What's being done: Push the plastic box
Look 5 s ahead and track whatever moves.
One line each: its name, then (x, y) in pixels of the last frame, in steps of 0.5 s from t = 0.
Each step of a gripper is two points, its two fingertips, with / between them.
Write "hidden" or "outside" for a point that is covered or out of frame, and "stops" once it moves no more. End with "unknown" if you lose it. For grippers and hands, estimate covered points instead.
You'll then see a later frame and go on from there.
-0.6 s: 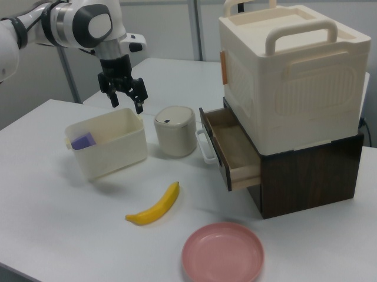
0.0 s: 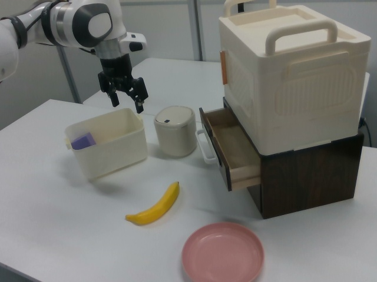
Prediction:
cream plastic box: (108, 143) (108, 143) (108, 143) (108, 143) (108, 143) (108, 143) (108, 142) (103, 138) (101, 136) stops
purple block: (85, 145) (85, 145) (85, 145) (85, 145) (85, 145) (85, 145) (85, 145) (81, 140) (79, 138) stops
gripper: (140, 112)/(118, 106) (141, 112)/(118, 106) (140, 114)/(118, 108) (141, 114)/(114, 114) (141, 119)/(112, 125) (133, 131)/(105, 139) (132, 140)/(106, 149) (122, 142)/(97, 152) (116, 141)/(92, 151) (128, 125)/(103, 133) (141, 110)/(116, 109)

